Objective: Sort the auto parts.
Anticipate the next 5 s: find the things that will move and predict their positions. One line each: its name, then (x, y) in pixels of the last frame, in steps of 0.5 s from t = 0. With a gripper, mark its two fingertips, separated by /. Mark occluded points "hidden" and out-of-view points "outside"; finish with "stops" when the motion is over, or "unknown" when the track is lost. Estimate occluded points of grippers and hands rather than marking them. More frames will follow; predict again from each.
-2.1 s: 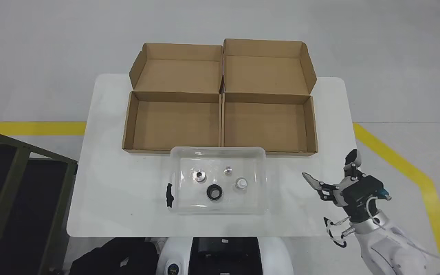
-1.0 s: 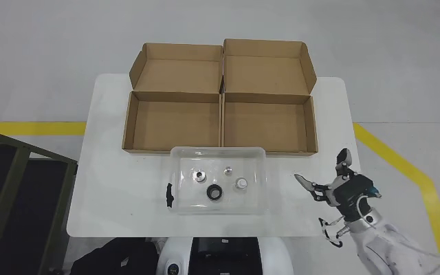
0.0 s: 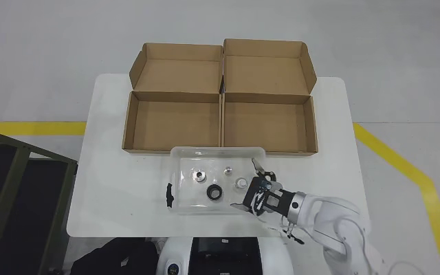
white spray bottle: (241, 184) (241, 184) (241, 184) hidden hidden (235, 181) (225, 177) (217, 156) (228, 126) (239, 117) (248, 117)
robot's right gripper: (231, 207)/(251, 162) (232, 206)/(249, 163) (232, 205)/(248, 162) (232, 196)/(241, 170) (233, 191)/(238, 177) (232, 187)/(237, 173) (217, 186)/(223, 170) (207, 161)/(216, 144) (221, 126)/(232, 109) (236, 119)/(248, 98) (245, 128)/(256, 112)

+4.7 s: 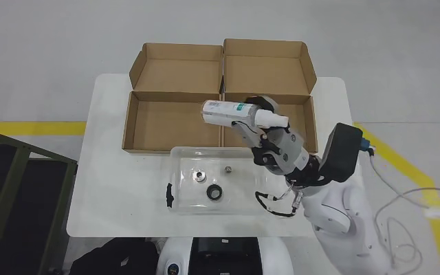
white spray bottle: (243, 115) (252, 118) (252, 120) (242, 124) stops
robot's right gripper: (236, 121)/(248, 101) (246, 128)/(257, 115) (246, 120)/(256, 110) (231, 127)/(240, 117) (230, 125)/(239, 116) (232, 129)/(244, 117) (225, 132)/(255, 102) (212, 158)/(239, 116) (211, 193)/(231, 146) (221, 185)/(234, 158) (225, 182)/(236, 161)

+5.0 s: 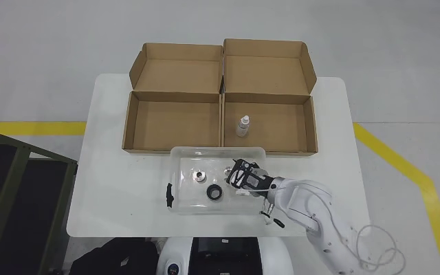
small silver-topped part: (228, 171) hidden hidden hidden (223, 168) (220, 152) (228, 130) (249, 121) (265, 122) (268, 118) (274, 115)
robot's right gripper: (225, 182)/(236, 161) (223, 180)/(233, 161) (222, 179)/(232, 161) (224, 174)/(228, 166) (218, 170)/(222, 163) (212, 160)/(217, 151) (218, 135)/(226, 123) (252, 124)/(260, 111) (263, 127)/(271, 115) (265, 119)/(273, 111) (269, 113)/(276, 107)

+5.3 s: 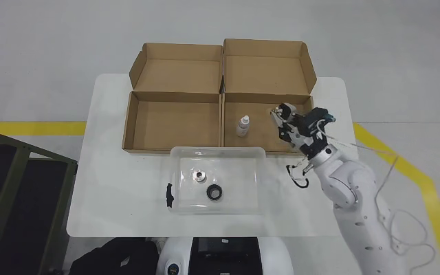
small silver-topped part: (277, 113) (274, 120) (268, 128) (264, 129) (263, 129) hidden hidden (263, 129) stops
robot's right gripper: (271, 112)/(278, 107) (268, 120)/(275, 116) (261, 130)/(267, 126) (258, 129)/(264, 125) (257, 129)/(264, 124) (250, 131)/(277, 111) (238, 152)/(267, 119) (217, 192)/(240, 149) (207, 209)/(222, 162) (208, 206)/(218, 167) (212, 206)/(220, 168)

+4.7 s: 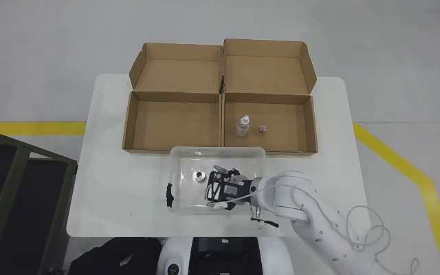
robot's right gripper: (209, 207)/(218, 167) (213, 206)/(220, 169) (211, 208)/(217, 174) (209, 203)/(213, 181) (207, 197)/(211, 177) (203, 185)/(210, 163) (194, 170)/(203, 146) (186, 152)/(197, 124) (190, 142)/(202, 115) (187, 145)/(200, 120) (190, 146)/(200, 124)

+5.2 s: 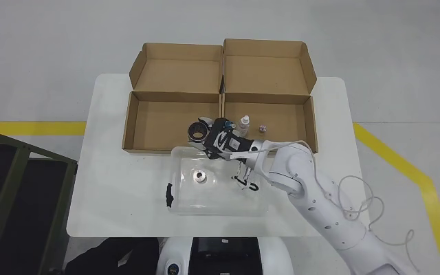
black cylindrical sleeve: (198, 132) (193, 129) (187, 127) hidden hidden hidden hidden hidden (188, 129) stops
robot's right gripper: (189, 143)/(199, 121) (189, 142)/(199, 121) (182, 137)/(192, 118) (173, 132)/(182, 114) (174, 130)/(183, 113) (177, 131)/(186, 115) (174, 139)/(189, 111) (160, 151)/(177, 109) (173, 182)/(182, 136) (192, 204)/(199, 155) (194, 202)/(200, 160)

